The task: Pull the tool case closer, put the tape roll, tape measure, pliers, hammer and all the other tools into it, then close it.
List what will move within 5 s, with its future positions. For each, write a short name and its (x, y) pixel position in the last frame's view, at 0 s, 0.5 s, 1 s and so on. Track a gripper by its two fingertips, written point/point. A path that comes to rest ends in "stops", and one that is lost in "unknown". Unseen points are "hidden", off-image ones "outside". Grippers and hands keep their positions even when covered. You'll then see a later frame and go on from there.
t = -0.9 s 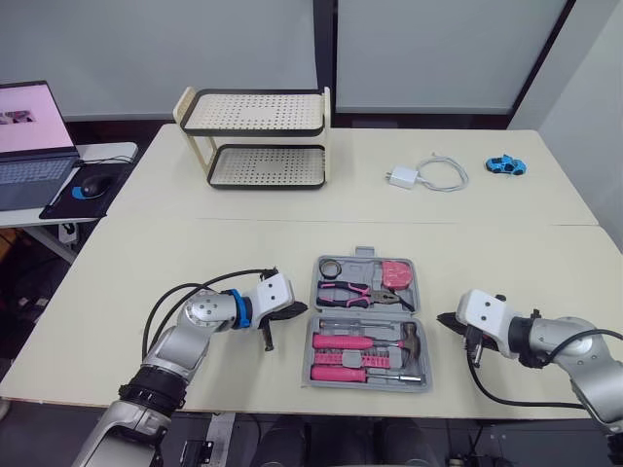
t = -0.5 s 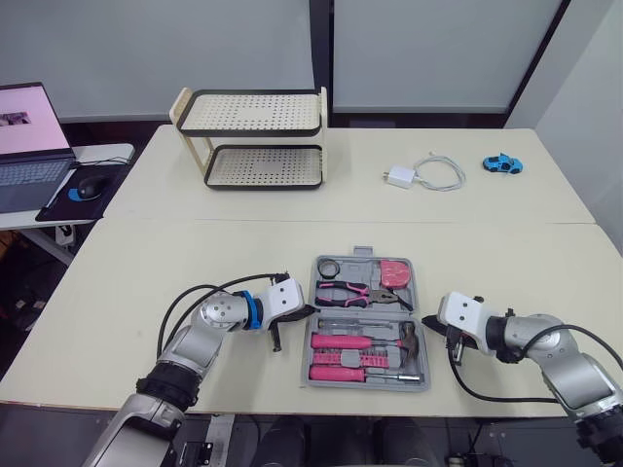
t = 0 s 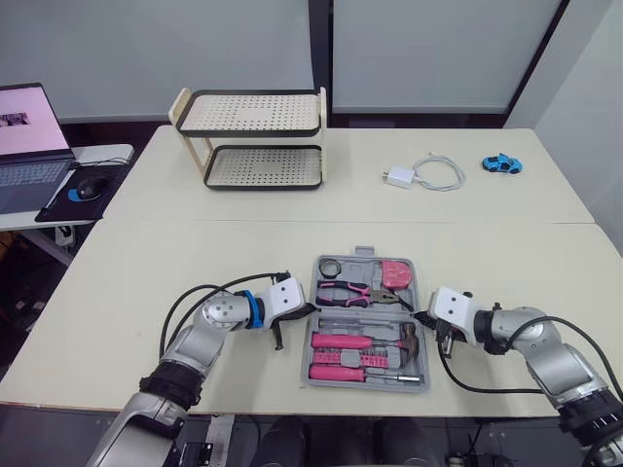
grey tool case: (365, 324) (366, 333) (368, 342) (369, 349) stops
left gripper: (317, 307)/(315, 310) (318, 317)/(316, 320) (318, 326)/(316, 329) (319, 335)/(317, 338) (321, 342)/(319, 345) (330, 354)/(328, 357) (351, 375)/(348, 378) (361, 385)/(358, 388) (364, 387)/(361, 390) stops
right gripper: (412, 314)/(414, 317) (412, 322)/(414, 325) (413, 330)/(415, 333) (418, 336)/(420, 339) (437, 334)/(439, 337) (448, 336)/(450, 339) (447, 343)/(449, 346) (442, 334)/(449, 334) (433, 314)/(449, 309) (424, 294)/(450, 283) (410, 289)/(436, 280)

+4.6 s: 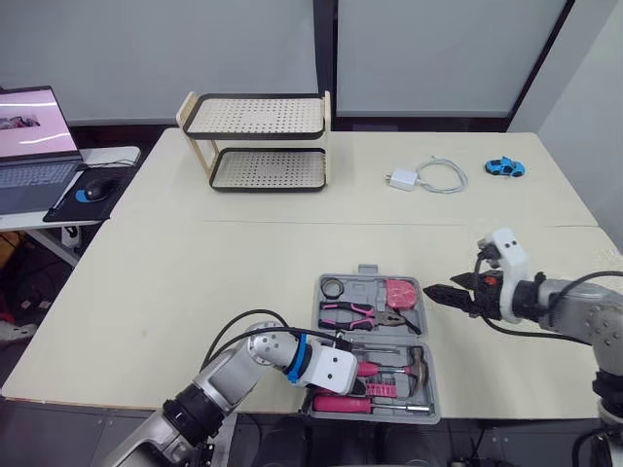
grey tool case: (373, 349) (372, 349) (372, 349) (367, 347) (360, 344) (356, 342) (356, 345) (362, 354) (368, 369) (369, 376) (373, 375)
left gripper: (367, 389)/(364, 392) (367, 389)/(364, 392) (366, 388)/(363, 391) (363, 389)/(360, 392) (359, 390)/(356, 393) (356, 390)/(353, 393) (349, 387)/(346, 390) (314, 382)/(311, 386) (269, 374)/(266, 378) (278, 367)/(275, 370) (303, 364)/(301, 367)
right gripper: (422, 290)/(450, 278) (407, 289)/(432, 280) (391, 287)/(414, 283) (382, 283)/(406, 278) (375, 278)/(399, 272) (368, 276)/(394, 267) (368, 289)/(390, 269) (383, 320)/(394, 284) (436, 377)/(437, 324) (467, 384)/(464, 346) (446, 363)/(446, 357)

